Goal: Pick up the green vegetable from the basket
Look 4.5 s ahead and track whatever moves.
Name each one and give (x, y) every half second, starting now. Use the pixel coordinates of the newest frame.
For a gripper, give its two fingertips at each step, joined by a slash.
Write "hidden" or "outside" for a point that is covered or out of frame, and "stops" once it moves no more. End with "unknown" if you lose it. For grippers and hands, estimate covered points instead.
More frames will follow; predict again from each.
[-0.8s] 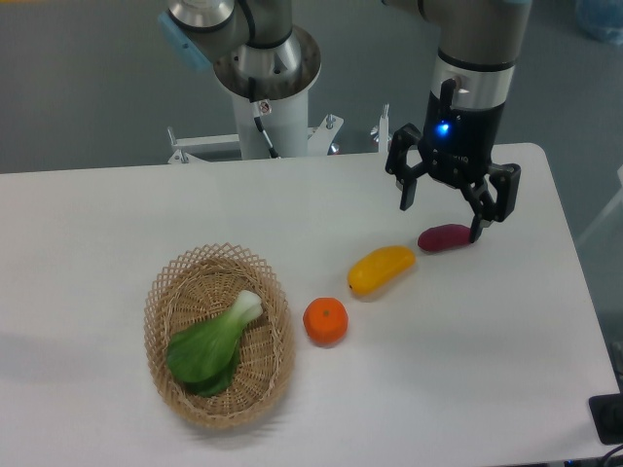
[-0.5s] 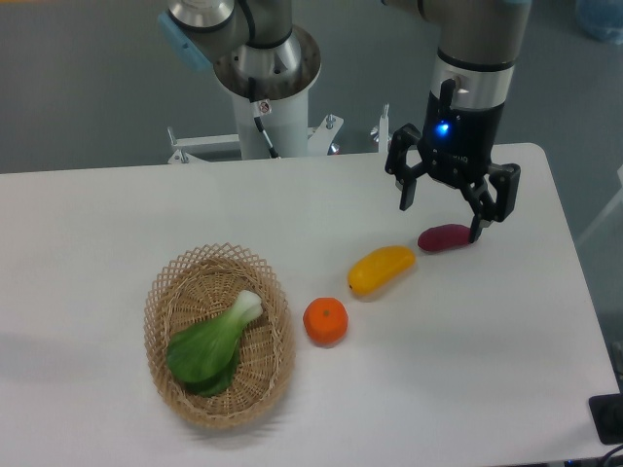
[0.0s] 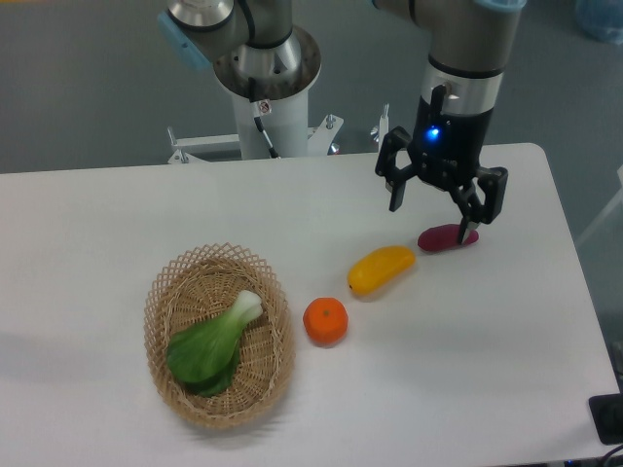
green bok choy: (212, 346) (212, 346) (212, 346) (212, 346) (212, 346) (212, 346) (213, 349) (239, 351) (294, 349) (349, 346)
gripper: (459, 239)/(398, 210) (406, 258)/(346, 232) (299, 303)/(247, 273) (269, 316)/(224, 287) (260, 325)/(217, 297) (254, 331)/(214, 304) (251, 331)/(230, 317) (250, 332)/(234, 321) (289, 333)/(270, 323) (370, 322)/(350, 311)

